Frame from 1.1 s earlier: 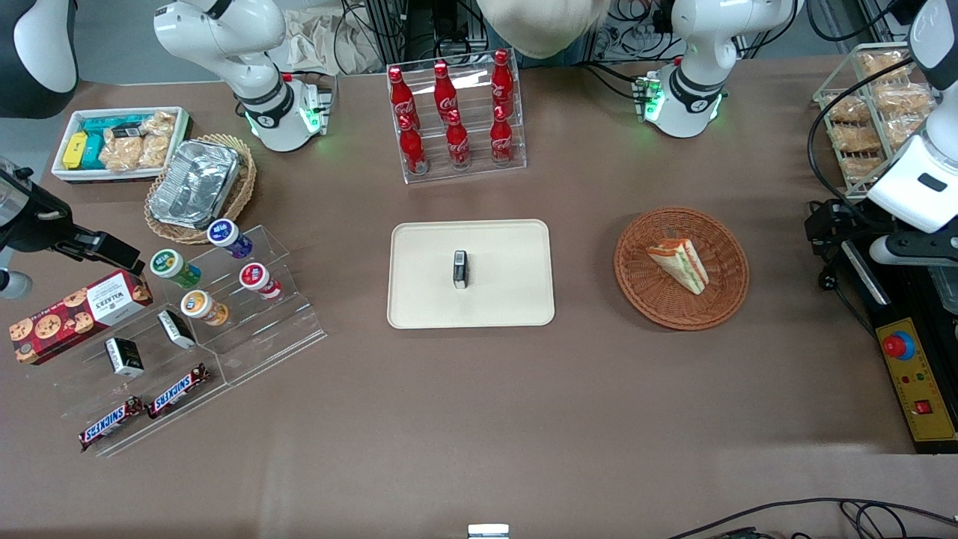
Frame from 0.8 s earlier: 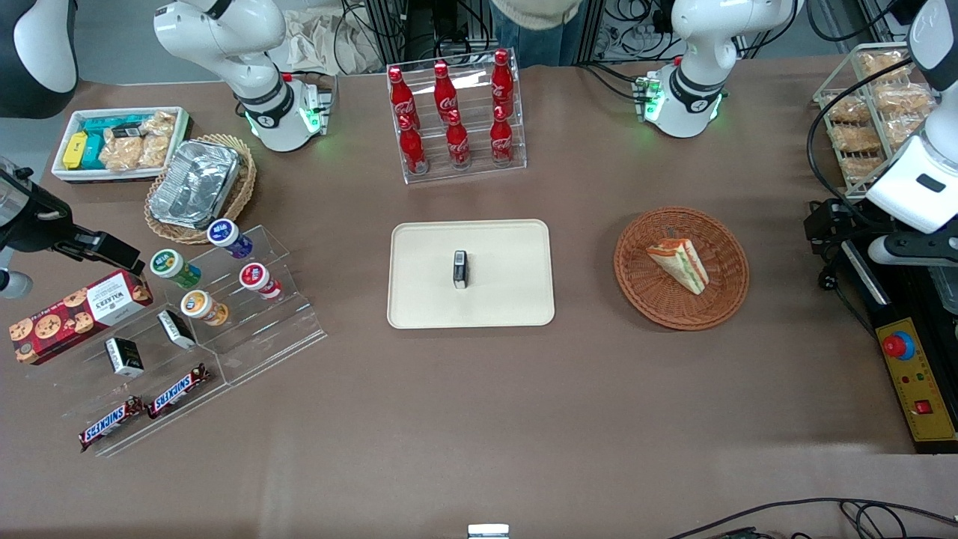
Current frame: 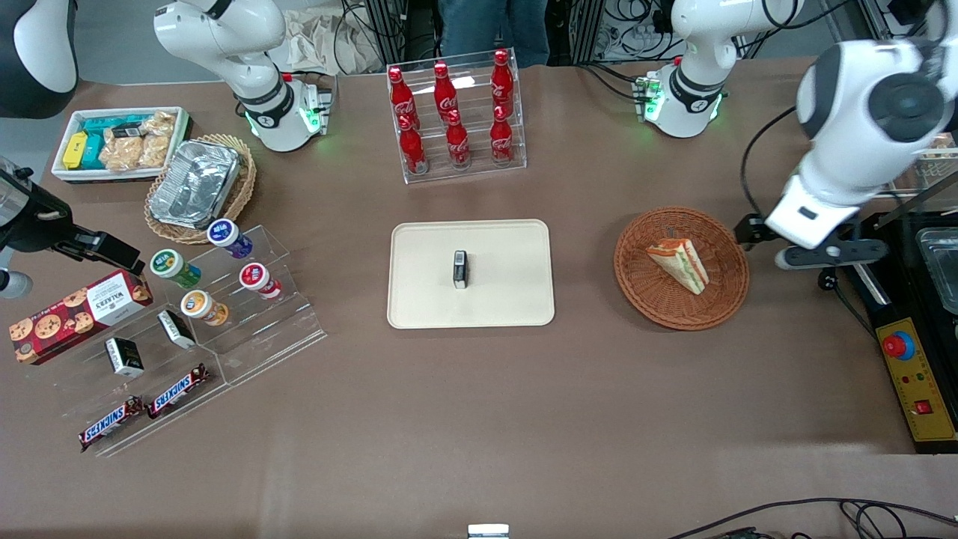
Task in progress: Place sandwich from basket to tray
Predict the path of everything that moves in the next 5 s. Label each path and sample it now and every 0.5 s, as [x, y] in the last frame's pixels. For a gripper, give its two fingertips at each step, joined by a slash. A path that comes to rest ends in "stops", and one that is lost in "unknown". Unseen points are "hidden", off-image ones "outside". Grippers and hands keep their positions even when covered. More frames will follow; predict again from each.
wrapped triangular sandwich: [681, 265] [681, 265] [681, 265] [682, 266] [683, 266] [682, 267] [681, 269] [678, 272] [698, 267] [739, 256] [745, 237]
gripper: [748, 247]/[803, 241] [700, 235]/[745, 224] [685, 249]/[723, 236] [677, 257]/[712, 242] [671, 260]/[703, 244] [668, 265]/[701, 248] [660, 266]/[690, 250] [663, 268]/[672, 263] [683, 259]/[691, 255] [733, 238]/[741, 235] [740, 219]/[749, 216]

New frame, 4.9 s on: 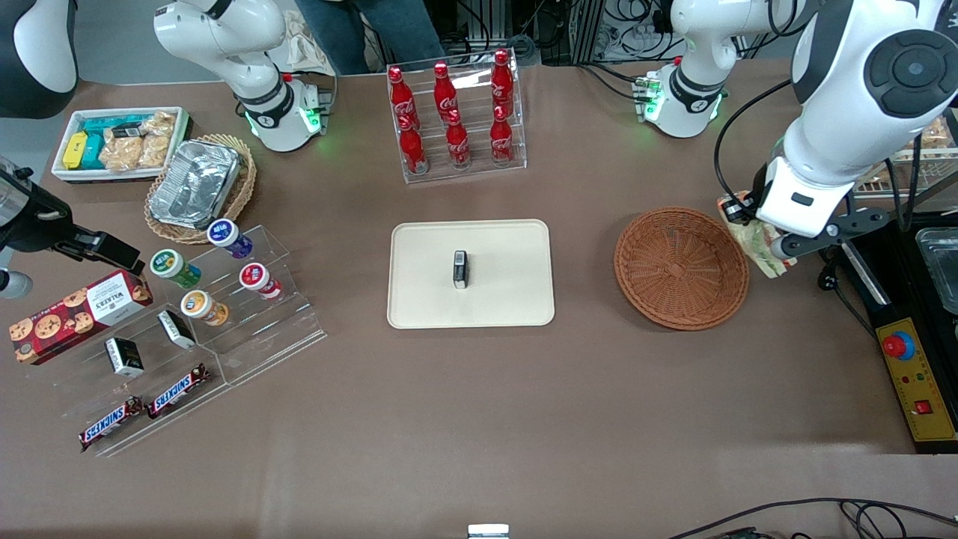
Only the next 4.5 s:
wrapped triangular sandwich: [759, 238] [709, 235] [639, 247] [570, 265] [529, 278] [522, 283] stops
gripper: [744, 222]/[753, 218] [700, 209]/[709, 207] [631, 204]/[640, 202] [559, 239]/[567, 239] [509, 248]/[517, 249] [511, 258]/[518, 259] [504, 263]/[525, 267] [545, 268]/[589, 267] [627, 274]/[677, 263] [716, 256]/[774, 251]

